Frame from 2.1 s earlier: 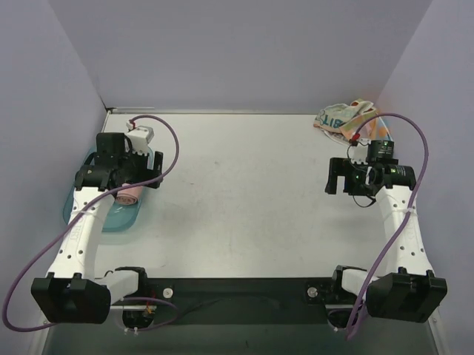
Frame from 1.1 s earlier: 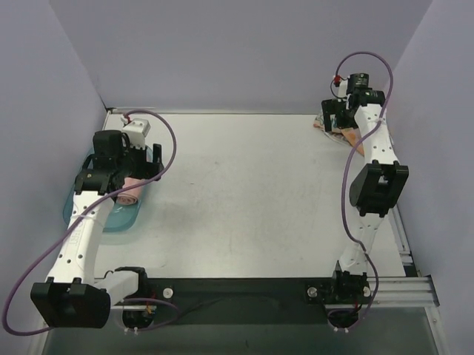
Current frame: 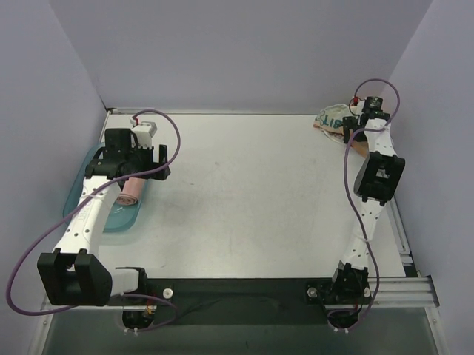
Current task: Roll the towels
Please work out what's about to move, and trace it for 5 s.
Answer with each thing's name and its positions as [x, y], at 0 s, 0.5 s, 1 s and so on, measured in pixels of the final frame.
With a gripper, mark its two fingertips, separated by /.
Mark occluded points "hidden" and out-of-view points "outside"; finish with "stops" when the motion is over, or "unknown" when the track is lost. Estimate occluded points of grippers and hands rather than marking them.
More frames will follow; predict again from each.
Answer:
orange polka-dot towel: [368, 132] [368, 132] [371, 123] [360, 115] [323, 131] [286, 146] [283, 179] [290, 189] [288, 186] [276, 194] [264, 207]
robot's left gripper: [146, 168]/[169, 171] [146, 168]/[169, 171] [146, 168]/[169, 171] [145, 165]/[169, 167] [145, 164]/[169, 165] [152, 159]/[172, 160] [173, 168]/[188, 177] [224, 181]/[233, 195] [231, 189]/[231, 189] [212, 174]/[212, 174] [202, 194]/[206, 215]
robot's right gripper: [347, 143]/[368, 142] [354, 143]/[358, 143] [375, 115]/[377, 115] [382, 75]/[386, 75] [367, 54]/[371, 54] [291, 85]/[293, 84] [319, 181]/[321, 181] [334, 200]/[336, 200] [335, 191]/[337, 191] [320, 174]/[322, 174] [320, 193]/[330, 193]

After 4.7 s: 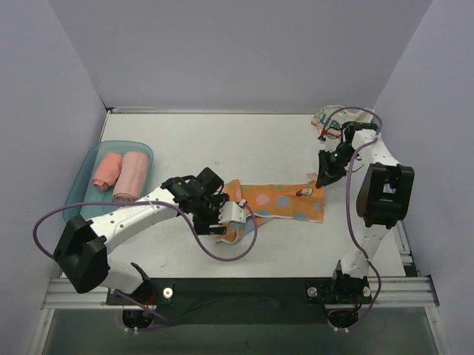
orange polka-dot towel: [270, 205] [260, 209] [256, 210] [256, 210] [256, 189] [258, 191] [258, 210] [251, 202] [250, 197] stops
robot's left gripper: [212, 213]/[210, 233] [202, 177]/[210, 191] [204, 185]/[212, 194] [205, 185]/[211, 190] [205, 183]/[205, 183] [183, 167]/[183, 167] [182, 178]/[182, 178] [190, 169]/[190, 169] [179, 164]/[191, 170] [185, 205]/[186, 205] [187, 213]/[188, 213]
robot's right gripper: [317, 187]/[319, 187] [323, 184]/[334, 185] [320, 185]/[327, 186] [321, 185]/[323, 185] [321, 169]/[323, 169] [330, 170]/[332, 170] [321, 180]/[323, 180] [305, 169]/[312, 169] [312, 178]/[320, 179] [311, 216]/[313, 216] [314, 224]/[317, 223]

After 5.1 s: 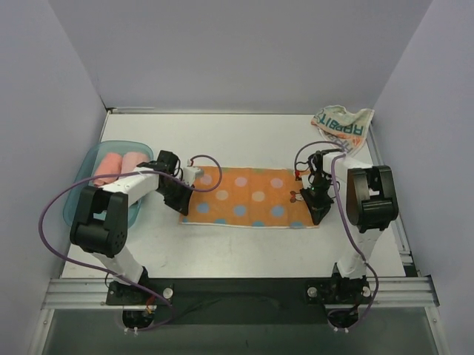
orange polka-dot towel: [250, 197] [252, 197] [247, 200] [241, 200] [241, 200] [241, 200] [241, 200] [242, 200] [243, 194] [243, 193] [240, 212]
robot's left gripper: [187, 214]/[187, 214] [187, 216]/[187, 216] [180, 220]/[180, 220] [174, 183]/[185, 192] [174, 165]/[181, 168] [174, 163]/[181, 166] [175, 168]/[183, 172] [183, 169]/[183, 170] [184, 163]/[184, 163] [178, 159]/[178, 159] [172, 185]/[172, 185]
robot's right gripper: [315, 224]/[317, 223] [319, 224]/[322, 223] [313, 229]/[319, 225] [305, 185]/[323, 179] [303, 175]/[312, 173] [301, 176]/[308, 175] [302, 176]/[304, 175] [302, 174]/[304, 173] [304, 164]/[306, 164] [310, 165]/[312, 165] [308, 191]/[311, 191]

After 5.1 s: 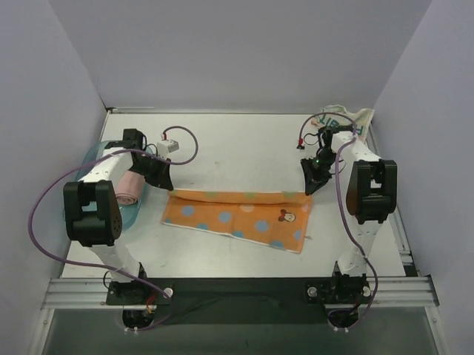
orange polka-dot towel: [239, 217] [246, 198] [245, 198] [244, 205] [244, 202] [244, 203] [244, 207] [244, 203] [241, 209] stops
robot's left gripper: [173, 188]/[173, 188] [177, 181]/[177, 181] [176, 176]/[176, 176] [178, 202]/[178, 202] [179, 190]/[179, 190] [176, 199]/[176, 199] [179, 214]/[179, 214] [178, 198]/[178, 198] [175, 204]/[175, 204] stops
robot's right gripper: [306, 195]/[308, 194] [306, 165]/[308, 164] [311, 172]/[314, 171] [308, 198]/[310, 198] [309, 189]/[311, 189] [312, 192]/[314, 191] [310, 202]/[312, 202] [311, 189]/[313, 188] [308, 207]/[310, 207] [306, 210]/[308, 210] [310, 184]/[313, 183]

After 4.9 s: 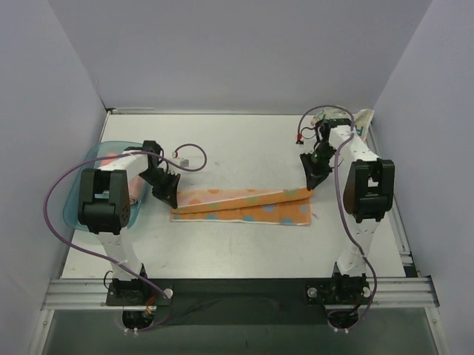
robot's left gripper: [176, 206]/[176, 206] [180, 204]/[180, 204] [179, 204]/[179, 204] [179, 202]/[179, 202] [178, 194]/[178, 194] [173, 211]/[182, 214] [174, 191]/[183, 195] [175, 195]/[184, 197] [175, 203]/[184, 204] [181, 201]/[184, 202] [179, 198]/[179, 198]
robot's right gripper: [309, 189]/[311, 189] [309, 178]/[312, 178] [304, 213]/[307, 213] [311, 203]/[314, 202] [315, 190]/[317, 189] [313, 208]/[321, 207] [316, 182]/[324, 181] [311, 187]/[318, 187] [309, 194]/[317, 195] [309, 195]/[315, 196] [318, 193]/[320, 193]

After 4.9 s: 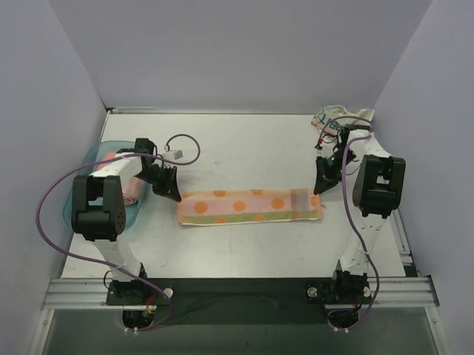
orange polka-dot towel: [250, 206] [251, 199] [250, 197] [250, 196] [251, 193] [253, 192] [253, 192] [253, 192] [253, 194] [251, 195] [249, 195]
robot's left gripper: [180, 199]/[180, 199] [180, 191]/[180, 191] [174, 190]/[182, 190] [182, 200]/[187, 200] [183, 189]/[183, 189] [181, 194]/[185, 194] [181, 176]/[183, 177] [191, 183]/[192, 183] [188, 189]/[194, 189] [182, 177]/[194, 177] [178, 176]/[189, 175]
robot's right gripper: [315, 194]/[317, 194] [317, 185]/[319, 186] [317, 188]/[327, 191] [311, 201]/[316, 203] [315, 200]/[318, 201] [315, 199]/[318, 199] [318, 184]/[322, 185] [307, 182]/[309, 182] [314, 166]/[325, 168] [313, 188]/[323, 191] [308, 192]/[310, 192]

